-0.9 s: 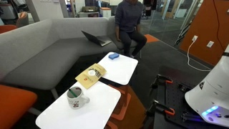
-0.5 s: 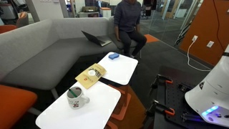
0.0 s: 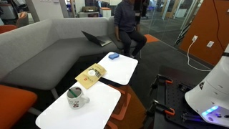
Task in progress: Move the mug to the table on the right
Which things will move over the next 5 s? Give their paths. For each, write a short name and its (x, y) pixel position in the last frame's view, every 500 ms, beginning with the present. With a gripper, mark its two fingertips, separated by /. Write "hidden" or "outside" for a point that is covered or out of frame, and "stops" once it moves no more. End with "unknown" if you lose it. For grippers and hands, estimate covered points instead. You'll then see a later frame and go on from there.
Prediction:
white printed mug: (77, 98) (77, 98) (77, 98) (77, 98) (76, 99) (76, 99) (77, 97) (83, 86) (88, 76) (96, 69) (106, 69)
gripper: (142, 17)/(137, 21) (112, 43)/(103, 47) (94, 63)/(83, 69) (86, 77)/(75, 84) (86, 84)/(75, 92) (84, 91)/(77, 96) (81, 92)/(79, 93) (80, 87)/(79, 88) (86, 71)/(85, 72) (104, 65)/(103, 66) (118, 66)/(117, 66)

